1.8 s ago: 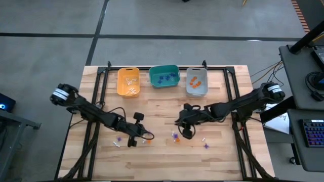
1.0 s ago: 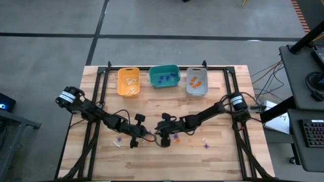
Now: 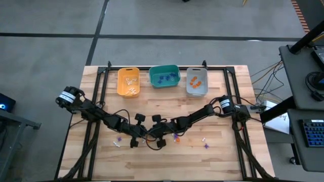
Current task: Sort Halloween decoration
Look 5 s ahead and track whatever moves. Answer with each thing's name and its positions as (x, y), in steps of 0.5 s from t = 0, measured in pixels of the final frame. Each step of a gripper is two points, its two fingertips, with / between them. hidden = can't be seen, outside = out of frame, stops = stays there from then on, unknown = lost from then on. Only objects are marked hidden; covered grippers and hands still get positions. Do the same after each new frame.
purple toy spider: (149, 133) (150, 131) hidden hidden hidden hidden hidden hidden (169, 76) stops
robot's left gripper: (148, 132)/(148, 132) (146, 130)/(146, 130) (144, 124)/(144, 124) (142, 114)/(142, 114) (142, 114)/(142, 114) (143, 114)/(143, 114) (142, 115)/(142, 115) (135, 125)/(135, 125) (123, 141)/(123, 141) (118, 147)/(118, 148) (119, 144)/(118, 148)
robot's right gripper: (150, 131)/(149, 131) (151, 130)/(151, 130) (155, 113)/(155, 113) (162, 81)/(162, 81) (169, 71)/(169, 71) (168, 71)/(169, 71) (168, 72)/(170, 70) (176, 94)/(177, 92) (184, 114)/(184, 112) (184, 118)/(184, 117) (184, 119)/(184, 117)

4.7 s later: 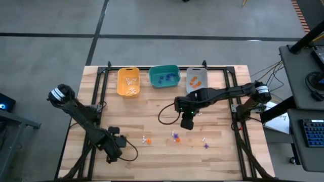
robot's left gripper: (119, 145)/(118, 149) (119, 144)/(118, 148) (119, 146)/(119, 146) (122, 146)/(122, 146) (130, 124)/(130, 124) (132, 95)/(132, 95) (130, 84)/(130, 84) (129, 86)/(129, 86) (130, 83)/(130, 86) (137, 86)/(137, 88) (137, 104)/(137, 106)
robot's right gripper: (184, 119)/(184, 117) (184, 119)/(184, 117) (184, 119)/(184, 117) (191, 123)/(191, 121) (195, 133)/(194, 132) (194, 135)/(194, 133) (193, 135)/(193, 133) (193, 136)/(193, 134) (192, 136)/(192, 134) (191, 133)/(191, 131) (194, 130)/(194, 128)

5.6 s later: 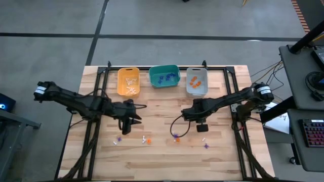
white toy bone: hidden hidden hidden hidden hidden (148, 91) hidden hidden hidden (131, 83) (131, 83)
robot's left gripper: (141, 119)/(141, 122) (143, 119)/(143, 122) (143, 119)/(143, 122) (143, 116)/(144, 119) (137, 109)/(138, 112) (132, 101)/(133, 104) (131, 100)/(131, 103) (131, 100)/(131, 103) (132, 103)/(132, 105) (131, 119)/(132, 121) (124, 137)/(125, 139)
robot's right gripper: (198, 118)/(198, 117) (202, 115)/(202, 112) (200, 116)/(200, 112) (200, 115)/(200, 114) (177, 111)/(177, 111) (149, 90)/(149, 90) (136, 86)/(136, 86) (135, 88)/(136, 88) (137, 91)/(138, 88) (158, 106)/(158, 103) (171, 118)/(171, 116)

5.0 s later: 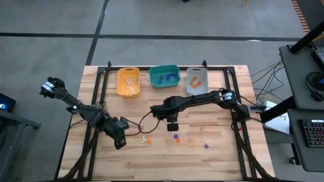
robot's left gripper: (124, 137)/(125, 139) (119, 142)/(121, 144) (120, 139)/(122, 141) (119, 138)/(120, 140) (121, 140)/(121, 140) (132, 134)/(132, 134) (145, 106)/(145, 106) (155, 79)/(155, 79) (156, 75)/(156, 75) (158, 72)/(158, 72) (156, 75)/(157, 76)
robot's right gripper: (171, 118)/(171, 116) (172, 120)/(172, 118) (172, 120)/(172, 119) (172, 120)/(172, 119) (174, 121)/(174, 119) (179, 124)/(179, 122) (180, 123)/(180, 121) stops

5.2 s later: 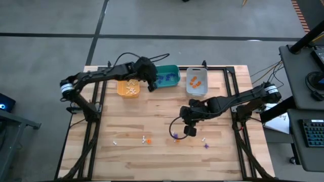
white toy bone: (204, 140) hidden hidden hidden hidden hidden hidden (150, 96) (141, 82) (137, 82) (134, 82)
robot's left gripper: (157, 77)/(158, 78) (151, 94)/(152, 95) (149, 101)/(149, 103) (150, 101)/(150, 103) (150, 101)/(150, 102) (150, 102)/(150, 104) (147, 115)/(146, 117) (139, 115)/(139, 117) (134, 111)/(134, 114) stops
robot's right gripper: (183, 121)/(184, 120) (196, 127)/(196, 125) (203, 133)/(203, 131) (206, 141)/(205, 137) (204, 141)/(203, 138) (202, 138)/(202, 138) (178, 126)/(178, 126) (150, 92)/(150, 92) (138, 81)/(139, 81) (134, 85)/(134, 85) (137, 89)/(138, 86)

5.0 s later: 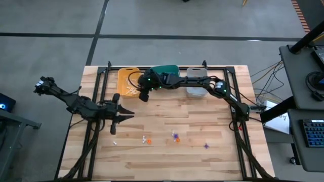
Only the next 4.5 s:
robot's left gripper: (134, 114)/(134, 116) (128, 117)/(128, 118) (117, 134)/(117, 136) (114, 138)/(112, 143) (116, 139)/(114, 145) (115, 141)/(115, 143) (117, 143)/(117, 143) (133, 123)/(133, 123) (129, 83)/(129, 83) (125, 79)/(125, 79)
robot's right gripper: (137, 89)/(138, 86) (161, 107)/(161, 105) (174, 124)/(174, 122) (182, 130)/(182, 128) (183, 128)/(183, 126) (184, 128)/(184, 126) (185, 129)/(185, 127) (185, 131)/(185, 129) (183, 132)/(182, 130) (182, 131)/(182, 129)

